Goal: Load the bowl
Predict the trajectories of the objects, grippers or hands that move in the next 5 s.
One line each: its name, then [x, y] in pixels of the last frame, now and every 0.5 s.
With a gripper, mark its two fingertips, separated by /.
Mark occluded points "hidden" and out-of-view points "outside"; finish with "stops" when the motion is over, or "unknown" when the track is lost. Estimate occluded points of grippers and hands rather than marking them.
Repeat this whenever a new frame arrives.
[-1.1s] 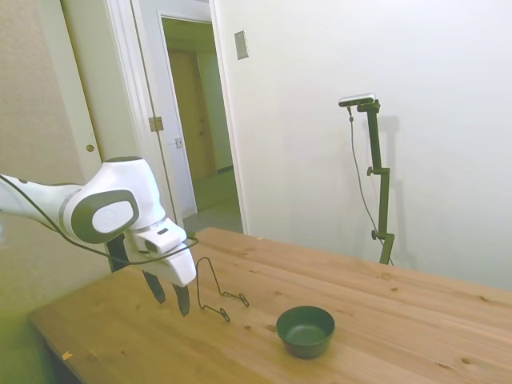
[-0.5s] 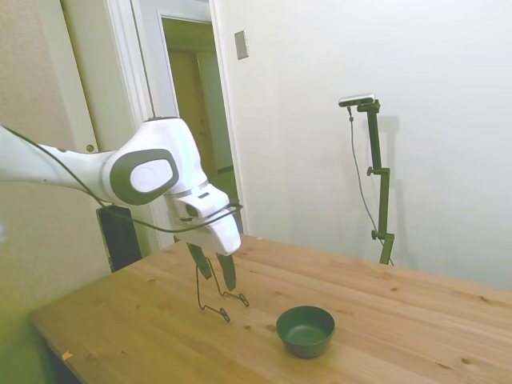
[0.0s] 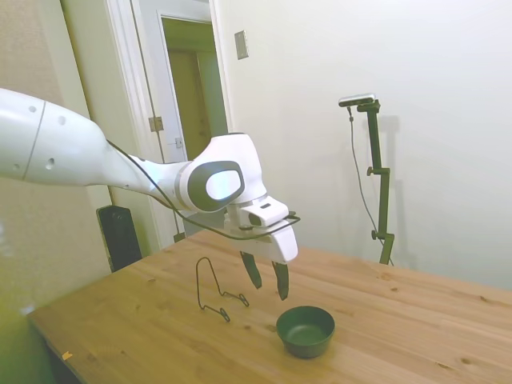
dark green bowl: [306, 331] [306, 331] [306, 331] [306, 331] [305, 331] [304, 330] [299, 326] [276, 311] [253, 294] [231, 272] [210, 250]
gripper: [283, 294]/[260, 285] [291, 308]/[268, 299] [296, 319]/[274, 310] [295, 316]/[273, 308] [296, 322]/[275, 313] [294, 324]/[280, 317] [287, 321]/[281, 318] [281, 319]/[281, 319] [227, 275]/[227, 275] [184, 231]/[184, 231] [195, 234]/[195, 234]

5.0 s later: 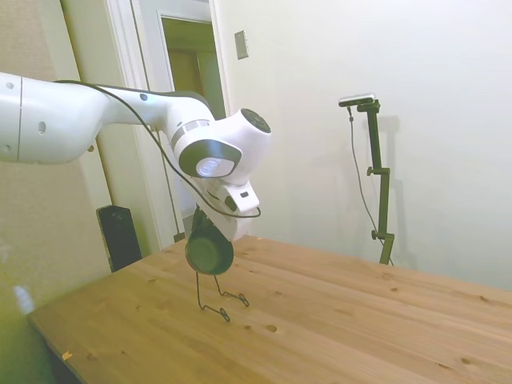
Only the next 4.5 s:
dark green bowl: [210, 250] [216, 262] [219, 271] [220, 278] [218, 282] [219, 282] [221, 282] [221, 283] stops
gripper: [195, 234]/[195, 234] [210, 249]/[210, 249] [208, 253]/[208, 253] [207, 263]/[207, 263] [207, 267]/[207, 267] [202, 263]/[202, 263] [208, 267]/[208, 267] [211, 265]/[211, 265] [208, 269]/[208, 269] [208, 270]/[208, 270]

